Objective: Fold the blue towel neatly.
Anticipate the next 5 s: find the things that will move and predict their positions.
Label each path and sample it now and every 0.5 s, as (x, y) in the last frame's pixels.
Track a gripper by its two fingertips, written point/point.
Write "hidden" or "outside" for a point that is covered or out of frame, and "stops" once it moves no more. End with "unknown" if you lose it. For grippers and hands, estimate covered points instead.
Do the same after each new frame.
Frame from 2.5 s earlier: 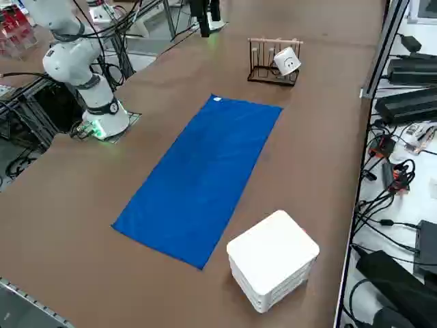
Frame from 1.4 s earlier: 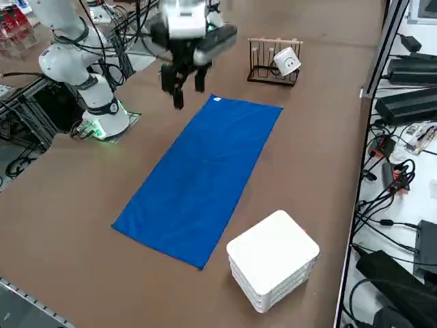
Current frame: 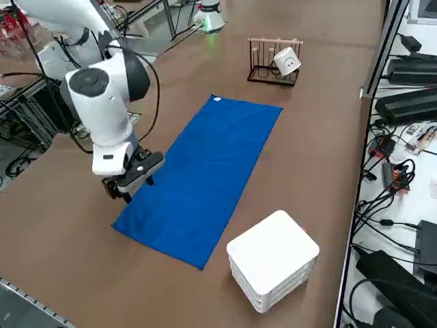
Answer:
blue towel: (199, 179) (199, 179) (199, 179) (199, 179) (199, 179) (199, 179) (199, 179) (202, 178) (208, 177) (214, 175) (219, 161)
gripper: (128, 200)/(151, 183) (114, 217)/(135, 202) (109, 226)/(126, 213) (108, 232)/(124, 220) (109, 233)/(123, 222) (109, 230)/(120, 222) (114, 226)/(114, 225) (114, 223)/(114, 222) (123, 205)/(124, 204) (163, 164)/(164, 163) (195, 127)/(195, 127)

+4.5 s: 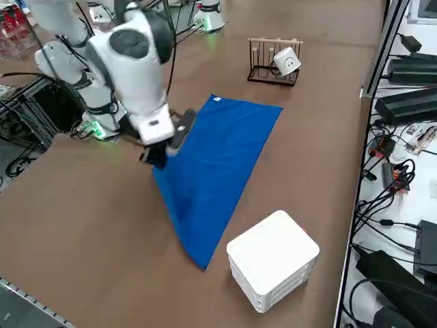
blue towel: (214, 175) (219, 161) (223, 151) (224, 145) (225, 139) (226, 136) (226, 133) stops
gripper: (163, 164)/(164, 163) (195, 127)/(195, 127) (208, 104)/(208, 103) (212, 97)/(212, 97) (212, 91)/(213, 90) (213, 86)/(213, 85) (215, 87)/(215, 87) (213, 88)/(213, 87) stops

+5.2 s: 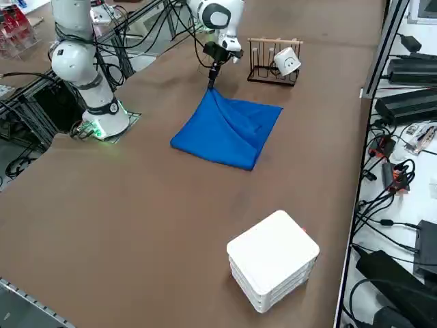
gripper: (210, 88)/(210, 88) (209, 90)/(209, 90) (208, 92)/(209, 91) (210, 92)/(214, 86) (217, 83)/(223, 78) (236, 88)/(244, 83) (247, 108)/(255, 105) (254, 119)/(262, 115) (254, 121)/(263, 117) (251, 126)/(260, 122) (251, 127)/(260, 122)

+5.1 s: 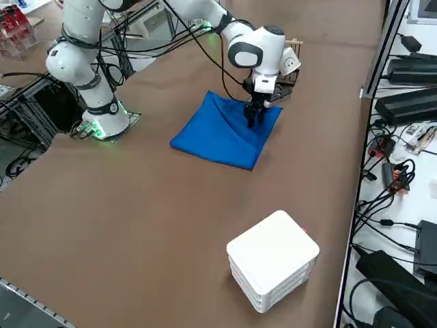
gripper: (251, 127)/(260, 123) (252, 126)/(259, 123) (254, 125)/(257, 124) (256, 124)/(256, 124) (260, 117)/(260, 117) (267, 105)/(267, 105) (270, 100)/(270, 100) (275, 99)/(276, 99) (276, 104)/(276, 104) (278, 100)/(279, 99) (279, 102)/(280, 102)

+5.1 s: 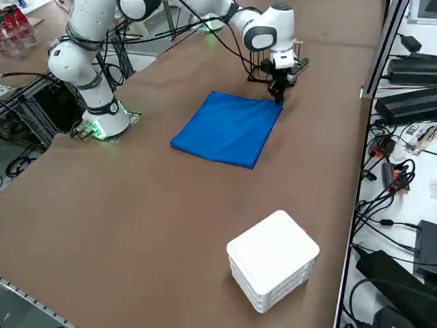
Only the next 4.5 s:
gripper: (279, 103)/(280, 102) (278, 107)/(282, 103) (275, 101)/(287, 91) (276, 81)/(286, 73) (270, 61)/(278, 53) (260, 58)/(268, 48) (241, 56)/(250, 44) (222, 43)/(235, 29) (199, 44)/(213, 28) (192, 41)/(206, 25)

